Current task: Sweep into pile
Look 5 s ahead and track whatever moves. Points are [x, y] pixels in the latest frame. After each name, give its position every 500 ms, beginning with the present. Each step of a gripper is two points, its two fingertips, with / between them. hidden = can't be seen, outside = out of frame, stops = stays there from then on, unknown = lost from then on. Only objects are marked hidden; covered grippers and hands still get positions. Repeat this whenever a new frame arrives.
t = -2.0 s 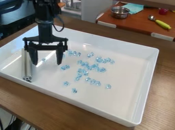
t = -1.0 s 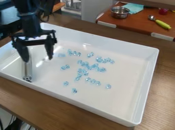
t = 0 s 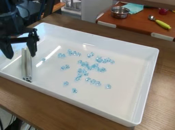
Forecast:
silver metal bar: [27, 65] [27, 65] [29, 65] [45, 65] [70, 64] [96, 63] [122, 62] [112, 49] [81, 57] [62, 69] [61, 76]
blue crystal beads: [86, 67] [86, 67] [86, 67] [87, 67] [91, 67] [100, 67] [113, 67] stops
black robot gripper: [10, 59]/[33, 57] [14, 65]/[35, 63] [22, 67]/[35, 67] [39, 67]/[51, 66] [64, 66]/[76, 65] [91, 66]/[103, 64] [118, 65]/[129, 62] [107, 52]/[119, 49] [76, 60]/[89, 58] [56, 71]/[69, 70] [55, 79]/[68, 77]

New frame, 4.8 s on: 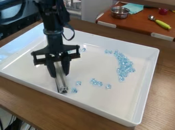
silver metal bar: [60, 75] [66, 77] [88, 75] [109, 73] [111, 65] [84, 48] [56, 31] [47, 45] [51, 51] [63, 52] [86, 55]
blue crystal beads: [114, 67] [115, 66] [118, 65] [122, 64] [124, 63] [124, 63] [124, 63] [124, 63] [124, 63] [124, 63] [126, 63]
black robot gripper: [54, 78]/[67, 75] [60, 80]/[73, 77] [82, 77]/[94, 74] [104, 75]/[116, 71] [106, 67]/[118, 64] [79, 51]/[90, 49] [51, 35]/[63, 33] [42, 47]/[54, 47] [46, 52]/[57, 53] [59, 52]/[69, 54] [81, 55]/[92, 56]

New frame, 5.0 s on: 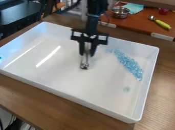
silver metal bar: [86, 55] [102, 57] [87, 48] [72, 39] [82, 58] [97, 77] [108, 88] [119, 79] [122, 73] [117, 57] [89, 36]
blue crystal beads: [126, 63] [128, 64] [129, 64] [130, 64] [130, 64] [130, 64] [130, 64] [128, 59] [126, 55] stops
white plastic tray: [80, 67] [80, 67] [80, 67] [80, 67] [80, 67] [80, 67] [80, 67] [79, 62] [78, 59] stops
black robot gripper: [81, 55]/[92, 56] [97, 58]/[108, 59] [81, 50]/[94, 50] [66, 42]/[79, 41] [76, 61]/[89, 58] [92, 80]/[103, 75] [104, 90]/[115, 84] [115, 81]/[125, 75] [118, 75]/[128, 69] [113, 59]/[124, 54] [83, 39]/[94, 34]

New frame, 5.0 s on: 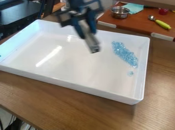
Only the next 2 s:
silver metal bar: [89, 36] [60, 48] [54, 57] [47, 65] [44, 68]
blue crystal beads: [126, 54] [126, 54] [126, 54] [125, 61] [126, 66]
white plastic tray: [77, 59] [77, 59] [77, 59] [76, 64] [75, 69]
black robot gripper: [83, 39]/[94, 34] [55, 50]/[66, 47] [48, 59]/[60, 57] [41, 66]/[53, 65] [37, 72]/[51, 73]

